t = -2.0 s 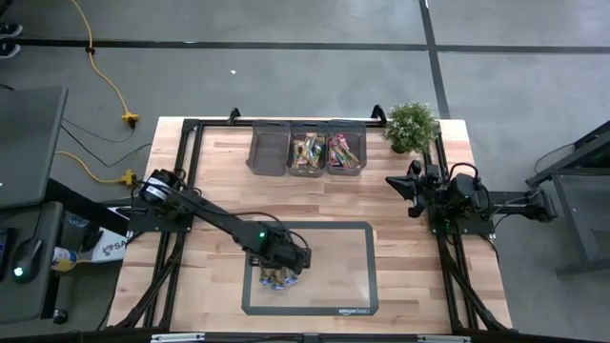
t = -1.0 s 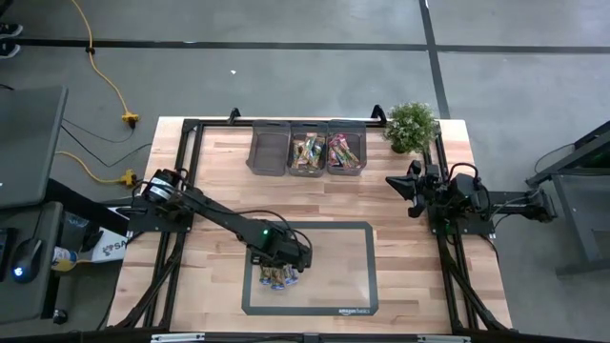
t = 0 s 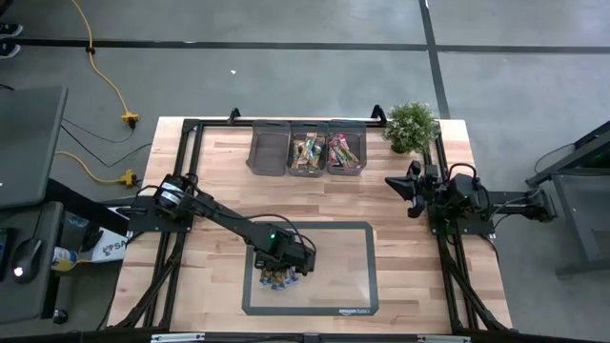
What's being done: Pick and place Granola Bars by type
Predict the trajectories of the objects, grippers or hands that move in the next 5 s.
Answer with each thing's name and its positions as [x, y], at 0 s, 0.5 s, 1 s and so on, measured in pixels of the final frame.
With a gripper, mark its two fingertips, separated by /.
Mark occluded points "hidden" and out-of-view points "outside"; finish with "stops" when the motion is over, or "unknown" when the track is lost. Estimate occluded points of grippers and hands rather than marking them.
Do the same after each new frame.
blue-ended granola bar: [287, 263] [287, 263] [287, 263] [288, 262] [291, 259] hidden hidden [285, 235] [285, 236] [283, 240] [283, 243]
robot's left gripper: [284, 270]/[299, 271] [285, 270]/[293, 270] [286, 269]/[292, 270] [287, 266]/[294, 267] [291, 262]/[298, 263] [287, 233]/[294, 235] [282, 214]/[289, 217] [285, 227]/[292, 230] [278, 233]/[292, 240] [277, 240]/[291, 246] [277, 244]/[291, 252]

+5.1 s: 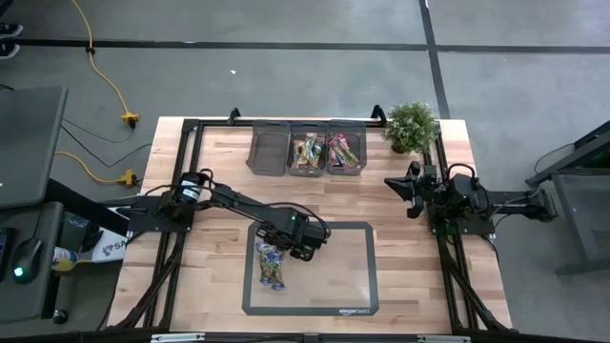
blue-ended granola bar: [283, 243] [284, 243] [286, 240] hidden hidden hidden [277, 113] [266, 109] [260, 126] [262, 132] [270, 145]
robot's left gripper: [277, 245]/[291, 252] [282, 247]/[287, 250] [285, 246]/[288, 248] [296, 238]/[299, 240] [307, 212]/[310, 214] [289, 155]/[292, 158] [272, 110]/[274, 111] [267, 115]/[268, 115] [263, 131]/[265, 131] [265, 138]/[267, 138] [273, 150]/[275, 150]

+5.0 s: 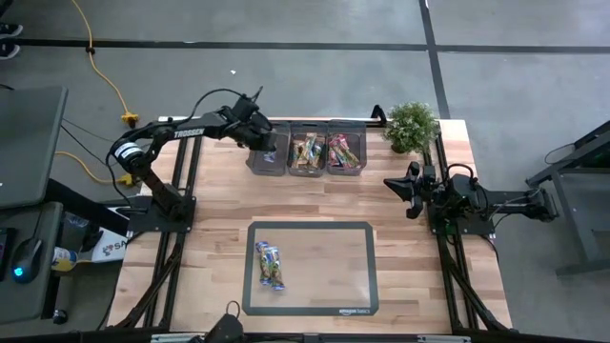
blue-ended granola bar: [270, 145] [274, 149] [274, 151] stops
robot's left gripper: [273, 150]/[275, 150] [275, 148]/[277, 148] [276, 154]/[280, 154] [281, 148]/[288, 148] [263, 118]/[272, 121] [218, 138]/[230, 139] [228, 194]/[240, 195] [249, 236]/[261, 237] [264, 259]/[275, 259] [257, 262]/[269, 262] [257, 261]/[269, 261]

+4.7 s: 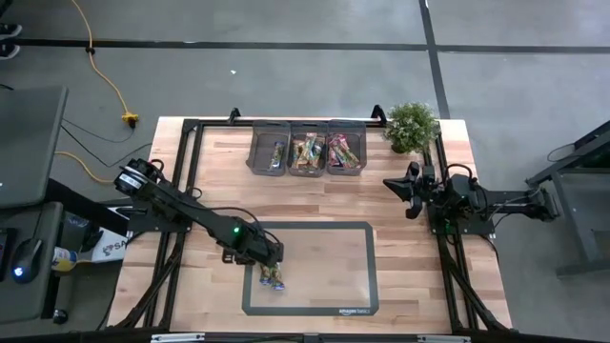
robot's left gripper: [257, 261]/[269, 260] [256, 262]/[268, 262] [257, 265]/[269, 265] [253, 266]/[262, 267] [256, 267]/[261, 267] [258, 266]/[263, 266] [262, 265]/[264, 266] [264, 257]/[266, 258] [267, 239]/[269, 240] [277, 228]/[279, 229] [285, 220]/[286, 222]

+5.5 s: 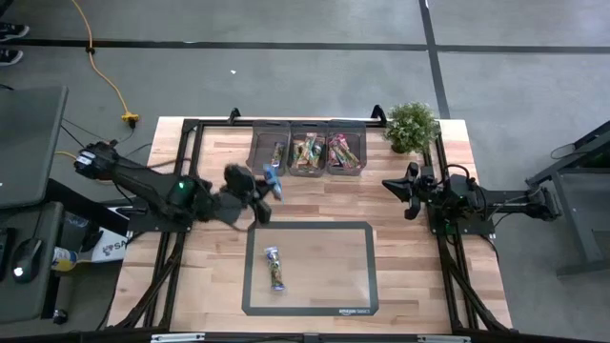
blue-ended granola bar: [273, 181] [257, 115] [264, 136] [267, 152] stops
robot's left gripper: [273, 180]/[275, 182] [256, 115]/[258, 116] [260, 130]/[261, 131] [266, 150]/[268, 151] [266, 152]/[271, 155] [269, 143]/[277, 146] [272, 121]/[281, 126] [254, 138]/[263, 141] [255, 199]/[265, 200] [261, 252]/[272, 253] [282, 261]/[293, 263]

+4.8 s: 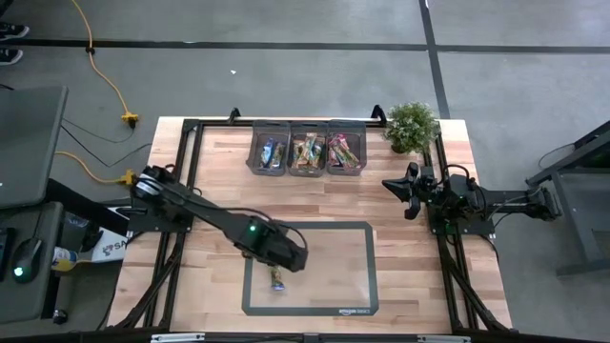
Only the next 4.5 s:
robot's left gripper: [279, 257]/[290, 259] [268, 262]/[280, 264] [267, 267]/[278, 268] [271, 267]/[282, 268] [272, 267]/[283, 268] [269, 273]/[280, 275] [270, 268]/[281, 271] [267, 263]/[277, 264] [269, 265]/[279, 266] [271, 265]/[280, 265]

